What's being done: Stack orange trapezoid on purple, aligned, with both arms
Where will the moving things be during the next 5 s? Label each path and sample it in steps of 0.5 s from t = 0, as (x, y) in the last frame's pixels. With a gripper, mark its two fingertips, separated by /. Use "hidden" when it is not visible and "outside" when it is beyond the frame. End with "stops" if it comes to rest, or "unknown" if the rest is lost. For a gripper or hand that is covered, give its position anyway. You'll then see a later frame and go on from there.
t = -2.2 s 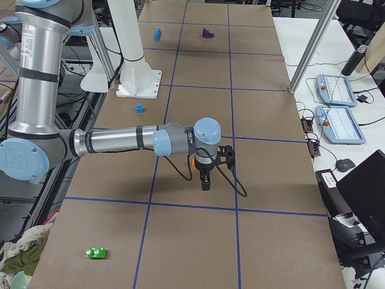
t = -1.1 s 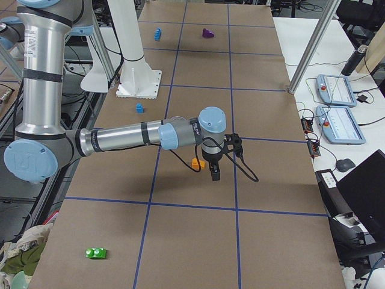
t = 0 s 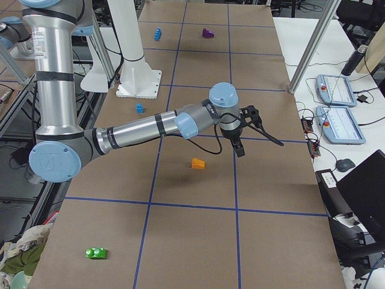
purple trapezoid block: (208, 34) (208, 34) (208, 34) (208, 34) (208, 34) (208, 34) (209, 32) (209, 30) (208, 48) (207, 69) (206, 75)
robot's left gripper: outside (218, 3)/(215, 7) (215, 17)/(212, 22) (212, 27)/(210, 32) (209, 31)/(207, 37) (207, 34)/(206, 37) (206, 33)/(205, 35) (208, 33)/(208, 35) (207, 52)/(206, 54) (205, 69)/(205, 72) (206, 79)/(206, 82)
robot's right gripper: (232, 138)/(240, 156) (231, 127)/(242, 141) stops

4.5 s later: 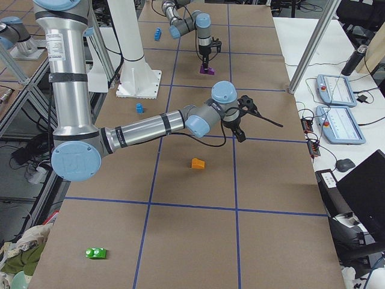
purple trapezoid block: (207, 70) (206, 76) (205, 81) (204, 83) (204, 83) stops
robot's left gripper: (206, 71)/(205, 73) (206, 80)/(205, 83) (203, 82)/(203, 86) (203, 83)/(202, 86) (202, 84)/(202, 87) (202, 84)/(201, 88) (201, 85)/(200, 88) (200, 84)/(199, 91) (203, 75)/(202, 83) (211, 46)/(208, 53) (219, 24)/(214, 32)
robot's right gripper: (230, 126)/(240, 140) (230, 126)/(240, 140) (230, 126)/(240, 140) (230, 126)/(240, 140) (230, 126)/(240, 140) (230, 126)/(240, 140) (230, 126)/(240, 140) (229, 127)/(239, 141) (225, 130)/(234, 145) (211, 131)/(218, 147) (201, 142)/(205, 159)

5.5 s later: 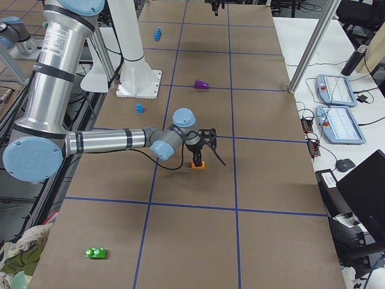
orange trapezoid block: (198, 164) (198, 164) (198, 165) (198, 164) (202, 153) (210, 128) (219, 103) (214, 92) (207, 81) (203, 76) (202, 78)
robot's left gripper: (221, 12)/(215, 18) (219, 11)/(213, 18) (219, 11)/(213, 18) (219, 11)/(213, 18) (218, 11)/(212, 17) (220, 2)/(215, 9) outside outside outside stops
robot's right gripper: (201, 150)/(201, 165) (199, 155)/(198, 169) (198, 162)/(198, 170) (198, 162)/(198, 168) (200, 154)/(201, 159) (215, 124)/(216, 129) (219, 97)/(220, 101) (211, 79)/(211, 83) (205, 73)/(204, 77) (203, 75)/(203, 79) (202, 77)/(201, 81)

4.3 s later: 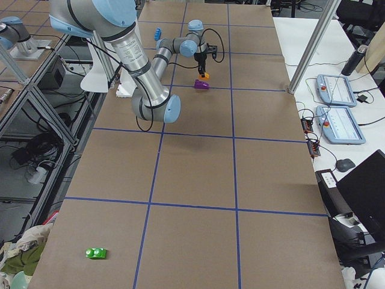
robot's right gripper: (204, 74)/(203, 78) (202, 77)/(202, 80) (201, 77)/(201, 81) (201, 77)/(200, 80) (200, 80)/(200, 83) (200, 81)/(200, 84) (200, 79)/(200, 85) (203, 72)/(203, 81) (217, 71)/(218, 82) (230, 92)/(235, 104) (234, 132)/(241, 148)

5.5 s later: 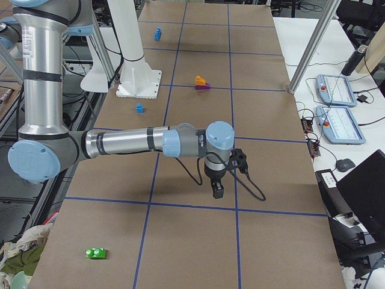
robot's right gripper: (211, 175)/(216, 195) (197, 195)/(199, 217) (207, 189)/(208, 212) (204, 192)/(205, 215) (203, 195)/(205, 217) (205, 193)/(209, 215) (207, 188)/(210, 209) stops

